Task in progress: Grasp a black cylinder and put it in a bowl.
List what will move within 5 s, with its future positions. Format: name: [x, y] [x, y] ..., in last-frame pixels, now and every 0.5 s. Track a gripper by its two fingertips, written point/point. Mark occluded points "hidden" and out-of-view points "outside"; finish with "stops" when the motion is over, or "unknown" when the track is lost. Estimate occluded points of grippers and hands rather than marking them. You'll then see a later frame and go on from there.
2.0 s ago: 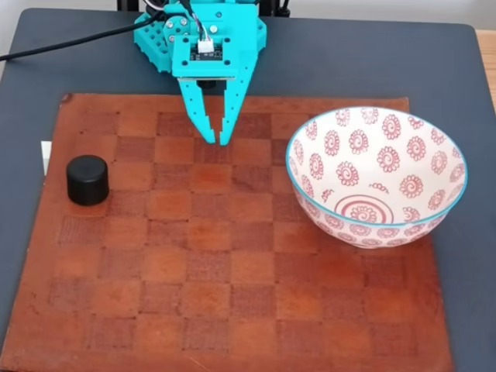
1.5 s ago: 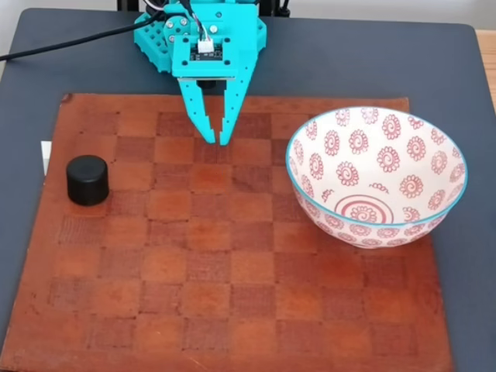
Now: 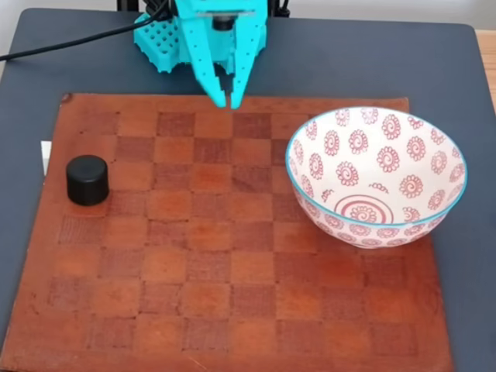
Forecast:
black cylinder: [88, 180] [88, 180] [88, 180] [88, 180] [88, 180] [88, 180] [90, 176] [95, 167] [99, 159] [134, 131] [234, 97]
turquoise gripper: [222, 106]/[234, 108] [218, 81]/[230, 84] [120, 116]/[176, 116] [65, 149]/[140, 143] [50, 172]/[124, 166] [56, 186]/[118, 179] [64, 190]/[116, 182] [69, 181]/[119, 174] [74, 173]/[121, 166] [108, 147]/[154, 140] [207, 116]/[255, 106]

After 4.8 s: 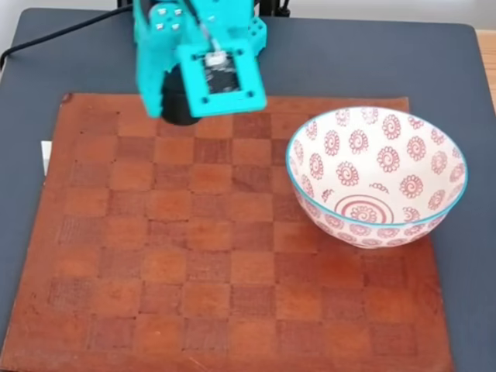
black cylinder: [181, 98] [312, 95] [373, 139] [376, 178] [376, 203] stops
turquoise gripper: [154, 116]/[202, 108] [285, 116]/[334, 104] [346, 159]/[391, 143] [341, 173]/[393, 158] [333, 137]/[372, 128] [316, 87]/[327, 87] [256, 72]/[268, 73] [233, 85]/[245, 87] [220, 106]/[232, 108] [215, 123]/[227, 125] [224, 134]/[235, 136]

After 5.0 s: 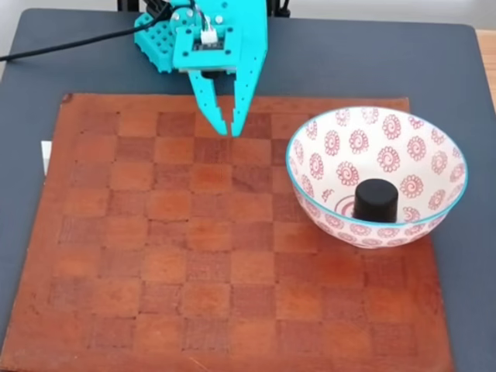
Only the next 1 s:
turquoise gripper: [224, 134]/[235, 136] [223, 139]/[234, 140] [221, 144]/[233, 145]

